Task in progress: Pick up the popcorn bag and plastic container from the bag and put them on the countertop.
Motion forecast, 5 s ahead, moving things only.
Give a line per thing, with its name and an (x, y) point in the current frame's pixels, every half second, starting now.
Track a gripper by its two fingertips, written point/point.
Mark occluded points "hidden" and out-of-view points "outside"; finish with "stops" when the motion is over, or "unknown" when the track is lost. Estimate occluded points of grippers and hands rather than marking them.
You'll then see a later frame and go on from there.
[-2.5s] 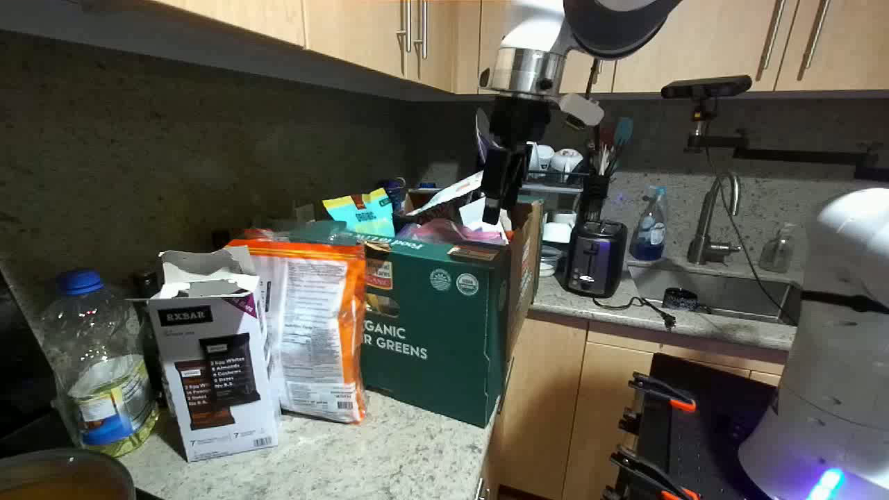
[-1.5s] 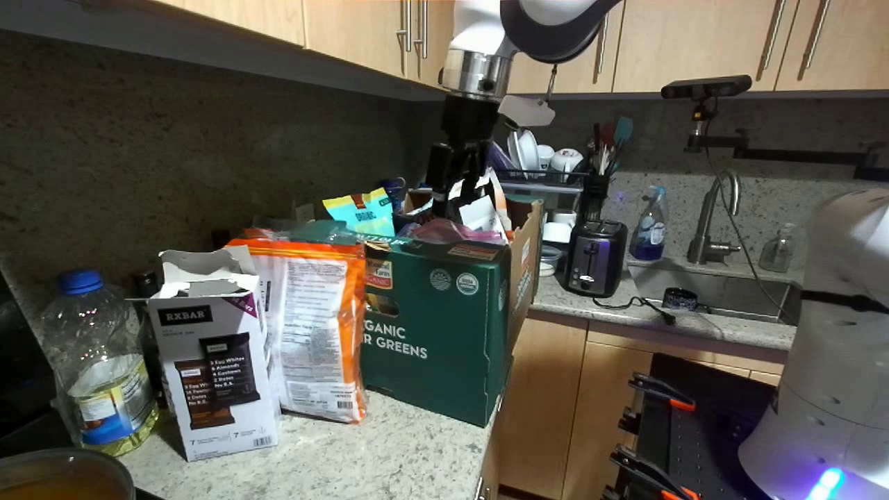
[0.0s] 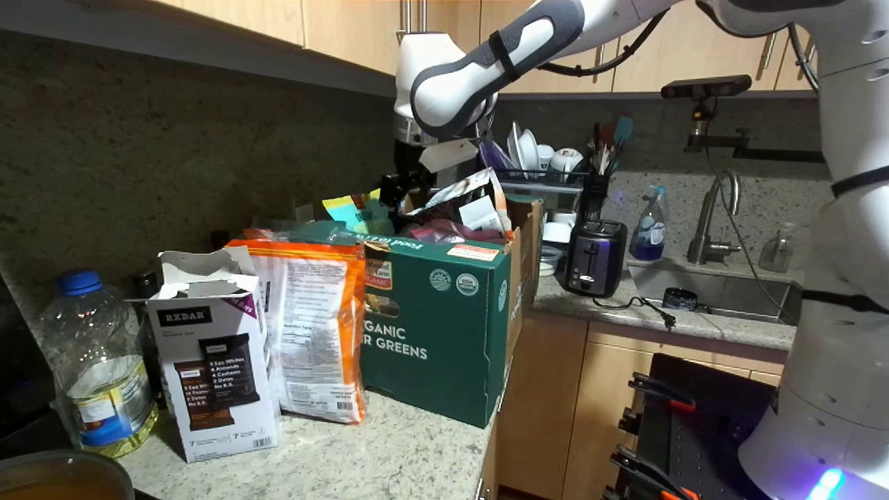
gripper: (420, 206)/(394, 218) (430, 220)/(404, 232) (427, 240)/(406, 249) (408, 230)/(402, 231) (397, 194)/(396, 194) (407, 193)/(405, 194) (426, 213)/(406, 219) (436, 235)/(404, 242) (422, 251)/(402, 254) (409, 255)/(408, 255) (405, 242)/(405, 242)

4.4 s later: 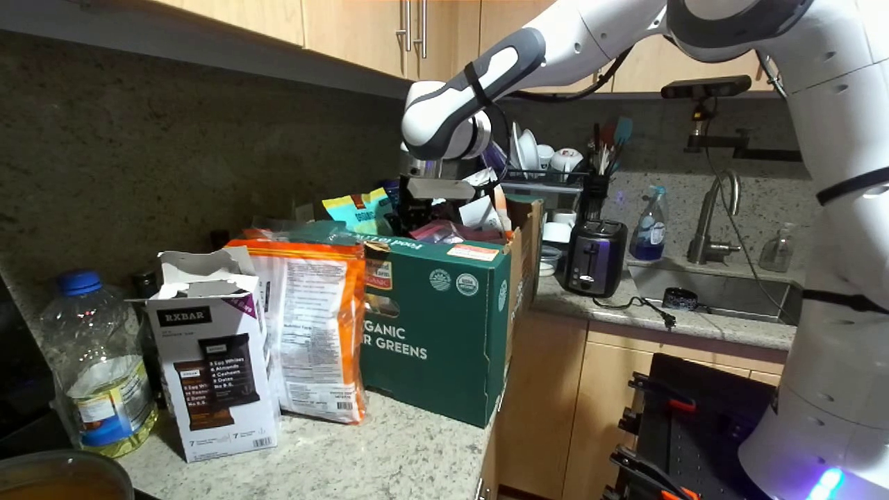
clear zip bag of popcorn: hidden hidden (406, 257) (401, 233) (396, 205) (381, 186) (356, 177) (330, 168) (299, 176) (259, 167) (251, 169)
gripper: (412, 255)/(407, 255) (406, 245)/(405, 245) (404, 226)/(403, 226) (398, 197)/(397, 197) (391, 155)/(391, 155) (381, 121)/(380, 121) (356, 92)/(355, 92) (320, 93)/(320, 92) (275, 108)/(275, 108) (233, 94)/(232, 94) (225, 98)/(224, 98)

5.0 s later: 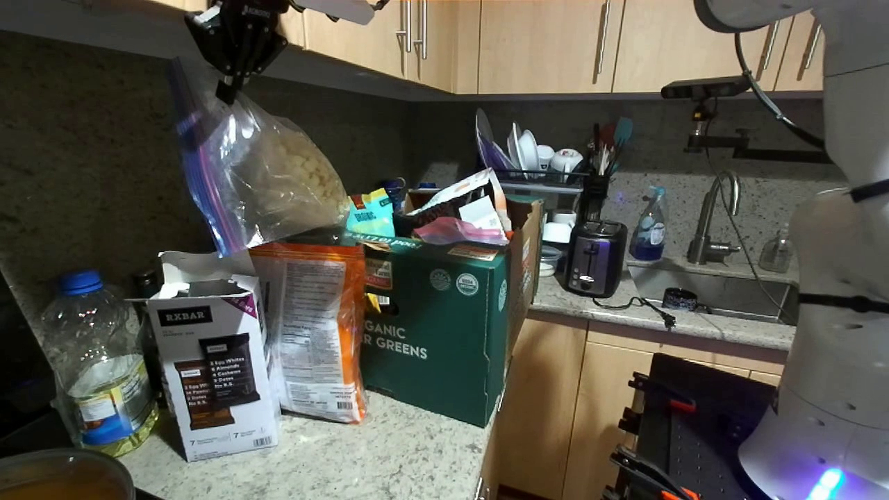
clear zip bag of popcorn: (251, 169) (255, 176) (263, 192) (267, 213) (260, 227) (269, 228) (276, 228) stops
gripper: (225, 98)/(224, 98) (224, 99)/(223, 99) (239, 132)/(239, 132) (227, 163)/(226, 163) (217, 203)/(216, 203) (233, 219)/(215, 223) (257, 186)/(211, 193) (294, 168)/(246, 171) (346, 148)/(302, 147) (392, 149)/(352, 150) (424, 132)/(384, 133)

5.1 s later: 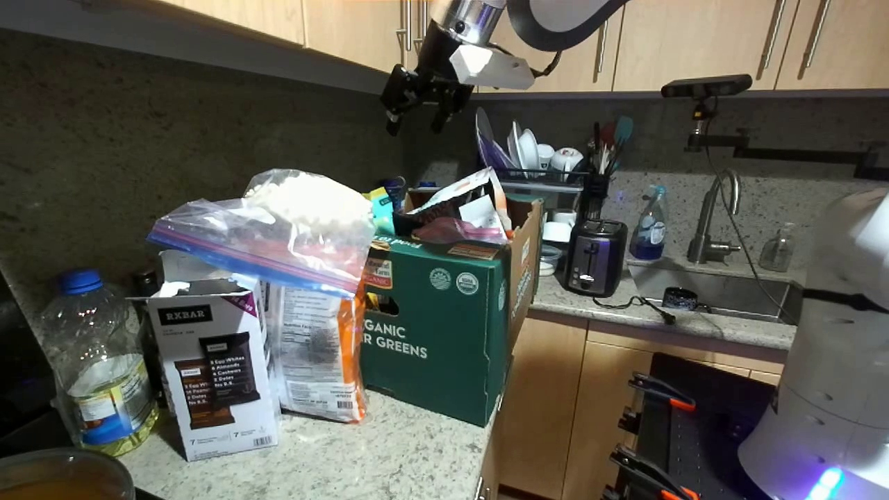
gripper: (432, 131)/(392, 132) (436, 139)/(397, 138) (435, 167)/(397, 164) (426, 192)/(389, 187) (418, 224)/(383, 221) (418, 246)/(384, 246) (419, 261)/(386, 263) (413, 261)/(398, 262) (402, 251)/(400, 251) (386, 231)/(385, 230) (373, 216)/(372, 216)

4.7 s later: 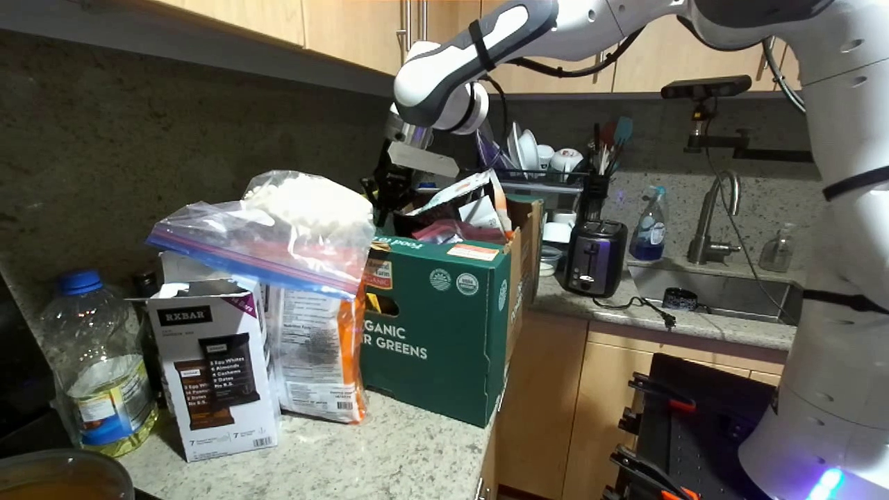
clear plastic container with dark food: hidden hidden hidden (374, 208) (381, 199) (386, 183) (392, 172) (399, 162) (401, 162) (403, 166) (408, 179)
gripper: (380, 225)/(379, 224) (373, 213)/(372, 212) (373, 193)/(372, 193) (379, 172)/(378, 172) (385, 159)/(384, 158) (391, 144)/(390, 144) (401, 126)/(399, 126) (406, 111)/(404, 111) (408, 108)/(407, 108) (411, 104)/(410, 104) (416, 117)/(415, 117)

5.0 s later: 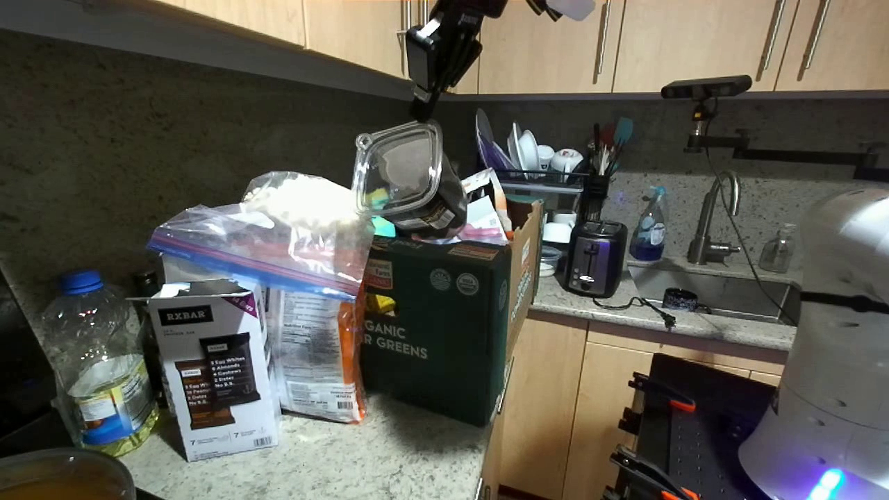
clear plastic container with dark food: (408, 179) (399, 225) (367, 299) (336, 376) (334, 438) (338, 485) (340, 499) (347, 481) (351, 474) (352, 471) (353, 467)
gripper: (416, 117)/(415, 117) (407, 155)/(406, 156) (366, 227)/(364, 228) (338, 302)/(336, 303) (334, 359)/(332, 360) (333, 434)/(331, 435) (339, 451)/(336, 452) (351, 420)/(349, 421) (357, 414)/(355, 415) (359, 414)/(357, 415) (368, 403)/(366, 404)

